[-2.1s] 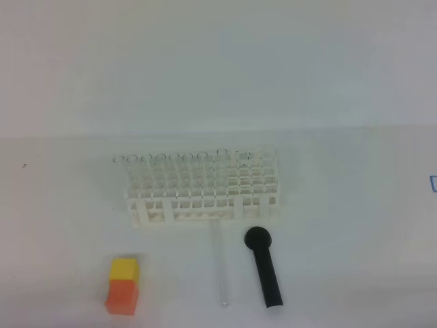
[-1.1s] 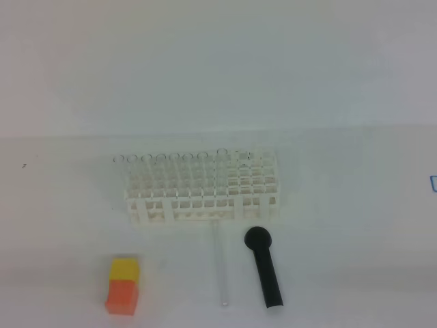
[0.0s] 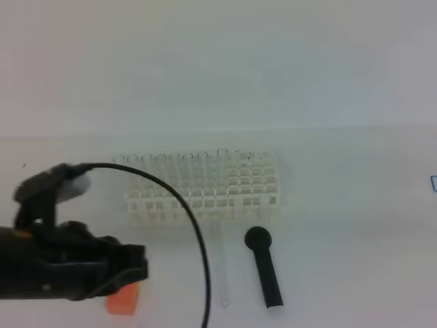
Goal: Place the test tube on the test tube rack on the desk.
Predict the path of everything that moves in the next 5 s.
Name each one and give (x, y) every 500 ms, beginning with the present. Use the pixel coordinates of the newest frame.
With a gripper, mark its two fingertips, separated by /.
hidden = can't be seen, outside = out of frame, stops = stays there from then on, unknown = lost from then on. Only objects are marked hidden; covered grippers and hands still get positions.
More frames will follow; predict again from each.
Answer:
clear glass test tube: (220, 262) (220, 262) (220, 262) (220, 262) (220, 262) (220, 262) (220, 262) (203, 205) (169, 128) (129, 154) (141, 174)
left gripper: (142, 251)/(145, 271) (203, 291)/(226, 286) (181, 284)/(232, 283) (176, 288)/(226, 290) (181, 292)/(228, 297) (201, 297)/(222, 300) (204, 298)/(218, 301) (189, 250)/(204, 254) (162, 187)/(180, 193) (145, 204)/(168, 220) (156, 219)/(178, 236)
right gripper: outside outside outside outside outside outside outside outside outside (426, 210)/(434, 182) (299, 223)/(309, 168)

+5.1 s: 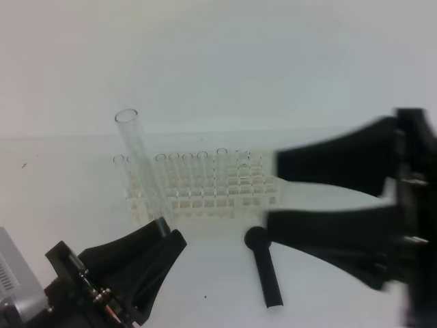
clear glass test tube: (146, 176) (146, 178) (147, 179) (146, 183) (168, 153) (203, 103) (206, 101) (216, 96) (221, 105) (233, 111) (239, 114)
left gripper: (159, 221)/(182, 238) (159, 221)/(182, 238) (160, 222)/(182, 238) (154, 226)/(182, 247) (130, 250)/(154, 270) (89, 290)/(100, 303) (67, 306)/(79, 319) (68, 309)/(79, 321) outside outside outside
right gripper: (268, 226)/(277, 165) (192, 190)/(202, 146) (116, 153)/(126, 127) (98, 149)/(108, 126) (121, 115)/(133, 93) (160, 61)/(175, 42) (164, 58)/(179, 40) (177, 51)/(193, 35) (187, 59)/(204, 45) (209, 62)/(226, 54) (222, 62)/(238, 57)

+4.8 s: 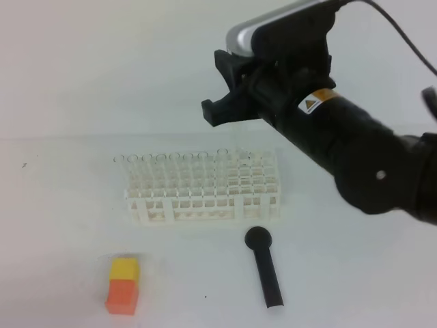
clear glass test tube: (237, 109) (243, 122) (236, 139) (225, 141) (234, 139) (231, 152) (232, 158) (232, 164) (233, 171) (233, 173) (234, 175)
right gripper: (218, 55)/(234, 51) (228, 73)/(243, 67) (223, 92)/(238, 86) (210, 98)/(225, 92) (221, 95)/(236, 90) (219, 109)/(234, 105) (220, 118)/(234, 114) (221, 126)/(235, 123) (223, 137)/(237, 134) (224, 143)/(238, 140) (228, 151)/(242, 148)

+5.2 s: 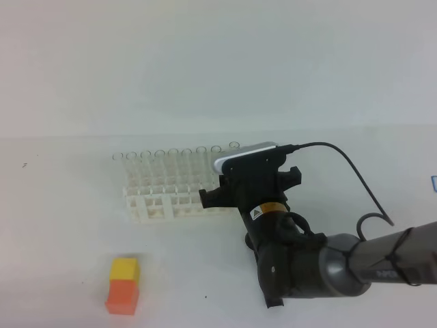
clear glass test tube: (235, 175) (234, 169) (235, 172) (237, 175) (239, 175) (240, 171) (240, 166) (239, 173) (238, 173) hidden hidden
right gripper: (230, 154)/(244, 152) (226, 149)/(240, 146) (229, 150)/(242, 147) (232, 153)/(246, 151) (235, 153)/(248, 152) (235, 149)/(249, 148) (234, 144)/(248, 142) (232, 152)/(247, 149) (231, 151)/(249, 147) (230, 145)/(250, 142) (228, 140)/(248, 137)

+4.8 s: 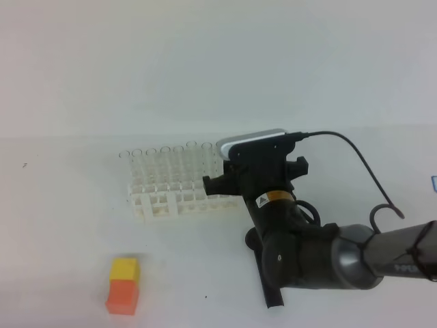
right gripper: (229, 141)/(249, 138) (227, 139)/(247, 135) (231, 133)/(249, 131) (251, 94)/(268, 90) (240, 131)/(254, 127) (236, 141)/(248, 137) (242, 131)/(255, 128) outside (399, 68)/(409, 61) outside outside

